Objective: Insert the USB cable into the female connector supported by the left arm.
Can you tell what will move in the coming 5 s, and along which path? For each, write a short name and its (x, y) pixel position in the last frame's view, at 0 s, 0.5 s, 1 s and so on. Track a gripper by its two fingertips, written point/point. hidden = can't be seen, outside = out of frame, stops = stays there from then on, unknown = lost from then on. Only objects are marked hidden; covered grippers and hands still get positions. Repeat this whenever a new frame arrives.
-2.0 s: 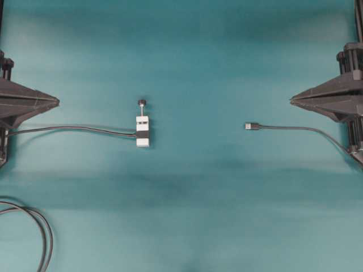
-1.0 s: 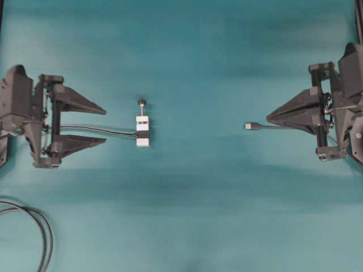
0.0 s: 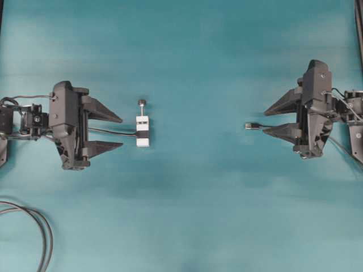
robot's left gripper: (125, 118)/(124, 150) (118, 111)/(119, 142) (127, 123)/(126, 153) (131, 122)/(130, 152) stops
robot's right gripper: (264, 131)/(267, 108) (260, 134)/(263, 112) (256, 135)/(258, 114) (256, 136)/(259, 115) (256, 131)/(258, 114) (255, 129)/(258, 113) (254, 131)/(257, 115) (255, 135)/(258, 120) (263, 140)/(265, 123) (262, 136)/(264, 120) (261, 133)/(264, 117)

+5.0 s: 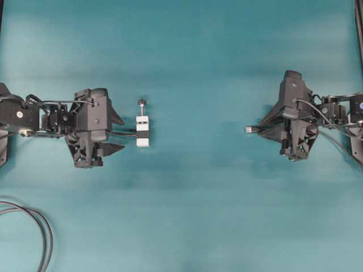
USB cable plug: (253, 130) (253, 130) (253, 130) (252, 131) (252, 132) (250, 131) (234, 130) (213, 126) hidden hidden hidden
robot's left gripper: (129, 120)/(129, 151) (129, 120)/(129, 151) (129, 121)/(129, 151) (129, 121)/(129, 151) (129, 121)/(129, 151) (129, 121)/(128, 151) (129, 118)/(129, 148) (136, 117)/(136, 147) (137, 117)/(137, 147) (135, 117)/(135, 146) (139, 118)/(139, 146)
robot's right gripper: (261, 133)/(264, 117) (264, 130)/(266, 113) (260, 129)/(263, 113) (257, 134)/(259, 117) (257, 138)/(259, 122) (253, 138)/(254, 123) (240, 137)/(240, 127) (216, 130)/(217, 120) (201, 136)/(201, 126) (184, 139)/(185, 130) (169, 139)/(170, 130)

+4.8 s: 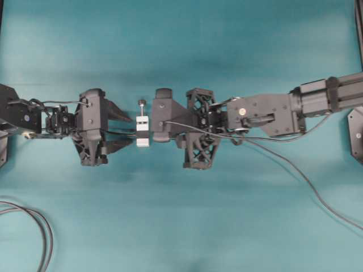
robot's left gripper: (136, 117)/(137, 146) (141, 116)/(142, 144) (144, 115)/(144, 144) stops
robot's right gripper: (174, 139)/(175, 130) (166, 137)/(166, 128) (161, 137)/(161, 127) (160, 137)/(160, 128) (160, 137)/(160, 127) (160, 137)/(159, 128) (159, 135)/(158, 125) (160, 135)/(160, 126) (159, 136)/(159, 127) (159, 136)/(159, 127) (158, 140)/(157, 130)

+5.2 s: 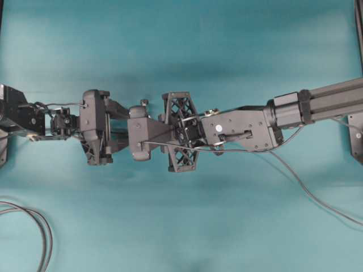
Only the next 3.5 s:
robot's left gripper: (145, 116)/(145, 144) (145, 116)/(146, 144) (146, 117)/(147, 145) (146, 118)/(147, 146) (150, 119)/(150, 147) (125, 119)/(125, 147) (108, 116)/(107, 146) (79, 107)/(78, 140)
robot's right gripper: (157, 140)/(156, 131) (155, 141)/(154, 132) (150, 142)/(150, 133) (149, 142)/(148, 133) (159, 152)/(157, 127) (182, 151)/(182, 119) (215, 144)/(217, 111) (249, 134)/(249, 102)

